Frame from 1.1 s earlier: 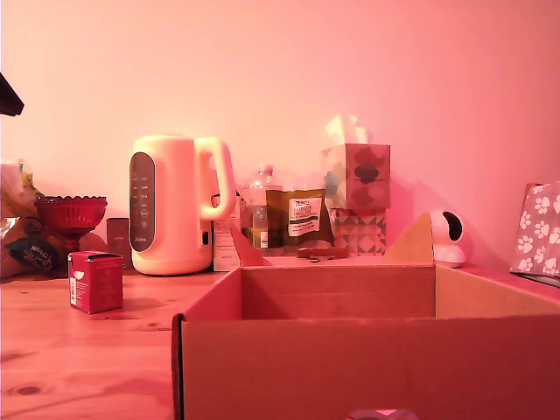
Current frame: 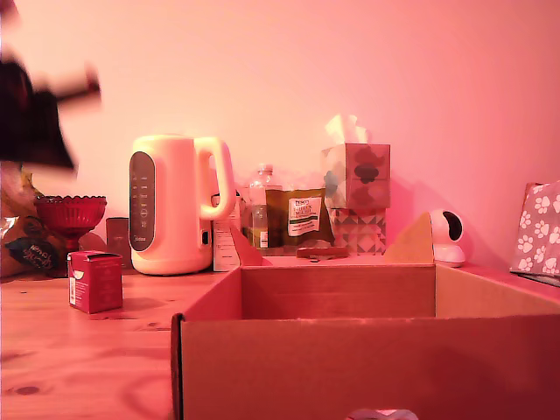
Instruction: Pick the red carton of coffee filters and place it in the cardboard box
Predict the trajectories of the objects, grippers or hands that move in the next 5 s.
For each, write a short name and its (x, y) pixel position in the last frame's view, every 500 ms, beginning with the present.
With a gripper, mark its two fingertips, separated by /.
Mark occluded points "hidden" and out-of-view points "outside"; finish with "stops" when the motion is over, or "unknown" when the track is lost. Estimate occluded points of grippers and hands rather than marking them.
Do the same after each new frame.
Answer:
red carton of coffee filters: (95, 282) (95, 282) (95, 282) (95, 282) (91, 282) (91, 282) (70, 220) (125, 144) (261, 128) (346, 190) (354, 249)
black robot gripper: (66, 169)/(74, 167) (83, 179)/(128, 166) (70, 202)/(133, 199) (66, 253)/(129, 235) (62, 277)/(119, 261) (70, 276)/(111, 267) (49, 190)/(92, 199) (99, 125)/(138, 128) (228, 111)/(266, 104) (310, 169)/(354, 166) (319, 209)/(365, 213)

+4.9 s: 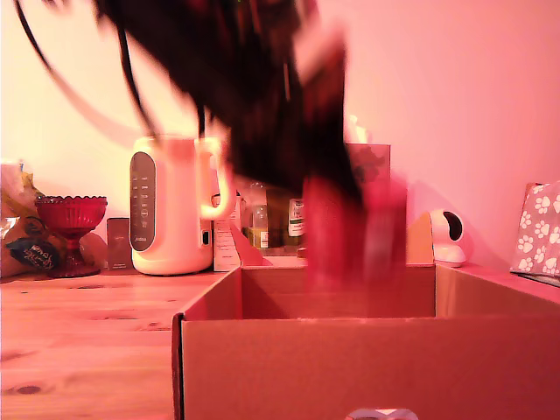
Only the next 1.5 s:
red carton of coffee filters: (355, 234) (347, 306) (346, 320) (346, 320)
black robot gripper: (319, 203)/(363, 210) (316, 235)/(371, 225) (265, 158)/(287, 151) (157, 152)/(165, 147)

